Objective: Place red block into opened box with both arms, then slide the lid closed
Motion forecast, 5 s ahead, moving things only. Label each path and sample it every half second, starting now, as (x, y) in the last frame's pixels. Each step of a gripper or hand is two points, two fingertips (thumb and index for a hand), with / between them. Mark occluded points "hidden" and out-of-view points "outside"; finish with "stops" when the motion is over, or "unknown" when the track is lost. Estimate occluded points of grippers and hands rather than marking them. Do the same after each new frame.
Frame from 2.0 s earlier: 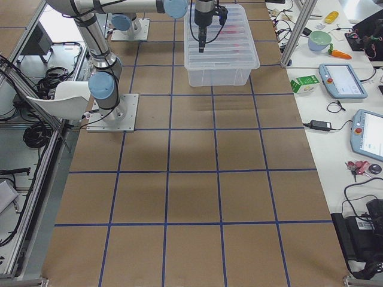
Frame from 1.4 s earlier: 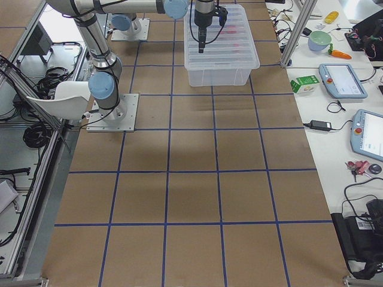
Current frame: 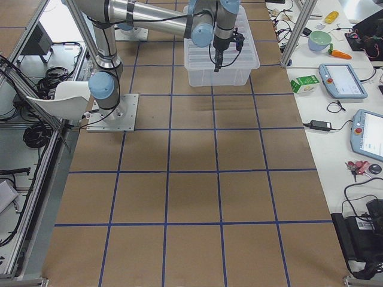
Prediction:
clear plastic box lid: (219, 35) (219, 36) (219, 36) (220, 41) (221, 46) (222, 52) (223, 55) stops
robot's left gripper: outside outside outside outside outside/(206, 2) (209, 6)/(208, 11) (207, 10)/(206, 15) (206, 13)/(206, 17) (207, 10)/(207, 12) outside outside
robot's right gripper: (216, 59)/(216, 71) (220, 66)/(220, 78) (223, 69)/(222, 81) (225, 76)/(224, 88) (227, 81)/(226, 94) (228, 87)/(227, 101) (229, 91)/(228, 105) (229, 93)/(229, 107) (229, 94)/(229, 108) (230, 87)/(229, 100) (220, 68)/(220, 82)

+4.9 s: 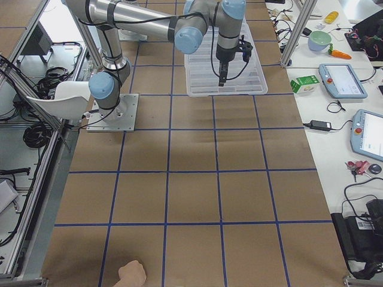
robot's left gripper: outside outside/(210, 2) (207, 12)/(207, 15) (207, 20)/(207, 23) (205, 28)/(205, 31) (203, 33)/(203, 36) (204, 32)/(204, 36) (209, 21)/(209, 28) (211, 2)/(212, 9) outside outside
robot's right gripper: (222, 72)/(221, 86) (215, 60)/(214, 74) (212, 57)/(211, 71) (211, 58)/(209, 72) (211, 60)/(209, 73) (211, 60)/(210, 73) (212, 60)/(210, 73) (212, 60)/(210, 73) (212, 61)/(211, 74) (218, 73)/(216, 87) (229, 86)/(229, 100)

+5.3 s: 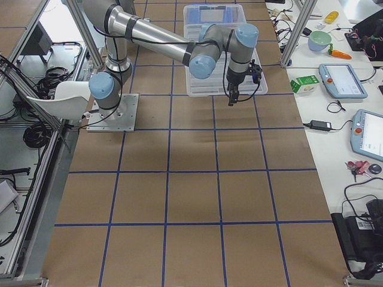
clear plastic box lid: (223, 57) (223, 57) (223, 57) (223, 56) (222, 52) (221, 46) (220, 40) (219, 35) stops
human hand on the right: outside outside outside outside (361, 17)/(354, 19) outside outside outside outside (357, 39)/(354, 38) (356, 38)/(352, 37)
robot's right gripper: (230, 91)/(231, 105) (228, 97)/(229, 112) (223, 100)/(224, 114) (223, 97)/(224, 111) (223, 91)/(224, 104) (223, 83)/(224, 97) (222, 75)/(222, 88) (221, 70)/(221, 82) (222, 67)/(222, 79) (218, 53)/(218, 65) (204, 46)/(203, 58)

